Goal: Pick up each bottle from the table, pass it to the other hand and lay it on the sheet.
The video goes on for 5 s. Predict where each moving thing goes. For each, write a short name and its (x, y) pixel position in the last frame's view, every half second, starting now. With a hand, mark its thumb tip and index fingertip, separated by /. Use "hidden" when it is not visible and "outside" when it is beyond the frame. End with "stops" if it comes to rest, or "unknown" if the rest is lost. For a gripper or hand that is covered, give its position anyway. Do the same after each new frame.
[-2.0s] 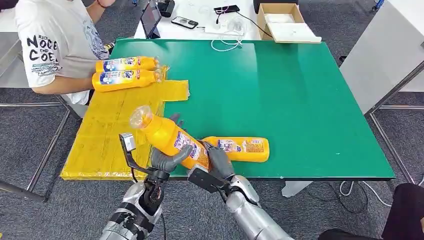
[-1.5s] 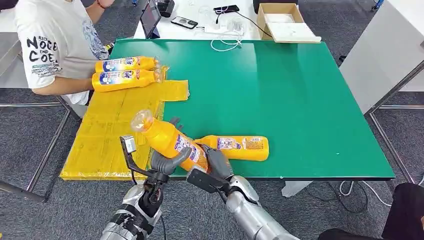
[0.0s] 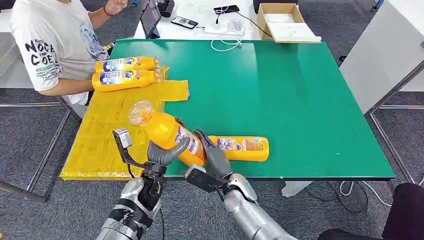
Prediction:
orange detergent bottle: (170, 135) (144, 103) (136, 95) (124, 119) (117, 137) (121, 137) (126, 135) (124, 135) (125, 134) (125, 118) (125, 94)
left robot hand: (187, 139)/(178, 119) (165, 107)/(154, 97) (138, 108)/(122, 82) (137, 125)/(124, 105) (138, 139)/(125, 121) (142, 140)/(131, 119) (150, 138)/(136, 111) (134, 114)/(123, 99) (124, 111)/(83, 94) (133, 118)/(94, 93) (137, 120)/(100, 93)
right robot hand: (189, 163)/(197, 130) (189, 145)/(204, 103) (237, 141)/(257, 89) (228, 134)/(268, 89) (220, 131)/(269, 89) (213, 135)/(257, 94) (211, 137)/(252, 97) (209, 139)/(245, 101) (215, 152)/(229, 115) (221, 156)/(230, 118) (229, 158)/(231, 121)
human hand (person in white shirt) on the left: outside outside outside outside outside outside outside outside (104, 62)/(107, 68) (94, 109)/(96, 124) (99, 70)/(105, 83)
human hand (person in white shirt) on the right: (121, 5)/(127, 1) (138, 22)/(145, 16) (129, 17)/(131, 10) (136, 17)/(142, 7) (140, 17)/(150, 4) (134, 21)/(140, 13) (134, 38)/(141, 38) (133, 38)/(139, 36) (133, 36)/(140, 35) (134, 35)/(139, 32) (121, 22)/(126, 17)
human hand (person in dark clothes): outside (394, 224)/(375, 223) (354, 220)/(335, 214) (348, 222)/(330, 217) (346, 219)/(327, 218) (360, 220)/(336, 215) (375, 218)/(348, 209) (392, 223)/(370, 218) (402, 230)/(382, 226) (402, 230)/(381, 226) (398, 229)/(379, 225)

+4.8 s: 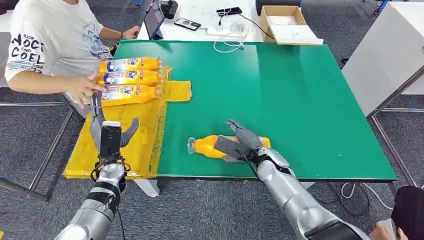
orange detergent bottle: (231, 149) (232, 147) (234, 145) (237, 139) (241, 127) (246, 115) (224, 119) (202, 128) (194, 130) (189, 131) (184, 132)
left robot hand: (136, 119)/(98, 92) (139, 121)/(103, 95) (144, 123)/(109, 96) (154, 124)/(122, 96) (170, 127)/(145, 94) (186, 130)/(167, 93) (196, 137)/(184, 97) (202, 145)/(194, 99) (204, 143)/(193, 100) (202, 141)/(191, 105) (199, 140)/(190, 110)
right robot hand: (225, 158)/(228, 120) (235, 159)/(235, 123) (235, 156)/(235, 128) (236, 151)/(240, 127) (239, 144)/(250, 117) (242, 136)/(261, 107) (226, 142)/(241, 111) (206, 153)/(216, 118) (200, 156)/(207, 121) (196, 156)/(203, 123) (193, 157)/(200, 124)
human hand (person in white shirt) on the left: (97, 74)/(106, 89) (101, 64)/(103, 72) outside outside outside outside outside outside outside outside outside
human hand (person in white shirt) on the right: (135, 34)/(139, 28) (99, 3)/(107, 0) outside outside outside (134, 31)/(140, 20) (136, 30)/(144, 18) (132, 28)/(138, 18) (131, 34)/(137, 31) outside outside
human hand (person in dark clothes): (399, 229)/(378, 225) (397, 229)/(380, 225) (402, 227)/(385, 223) (404, 225)/(388, 221) outside outside outside outside outside outside outside

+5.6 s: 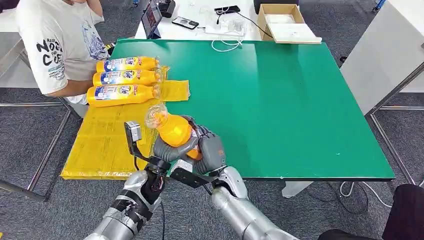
orange detergent bottle: (178, 133) (180, 130) (162, 127) (140, 124) (121, 122) (118, 125) (121, 131) (124, 136) (129, 136) stops
left robot hand: (196, 138)/(187, 117) (199, 135)/(190, 115) (182, 134)/(174, 112) (159, 133)/(155, 109) (141, 133)/(139, 107) (139, 136)/(136, 110) (142, 138)/(138, 116) (145, 139)/(141, 119) (153, 137)/(145, 117) (156, 132)/(142, 111) (141, 115)/(106, 93)
right robot hand: (189, 157)/(197, 126) (187, 153)/(197, 118) (200, 147)/(215, 105) (217, 141)/(236, 91) (230, 136)/(254, 80) (229, 137)/(252, 80) (215, 139)/(233, 84) (203, 141)/(217, 88) (201, 140)/(213, 90) (199, 141)/(210, 93) (192, 147)/(208, 99)
human hand (person in dark clothes): outside outside outside outside (354, 217)/(337, 213) (344, 221)/(328, 215) (346, 221)/(327, 218) (349, 221)/(329, 219) (361, 216)/(341, 213) (370, 213)/(350, 208) outside

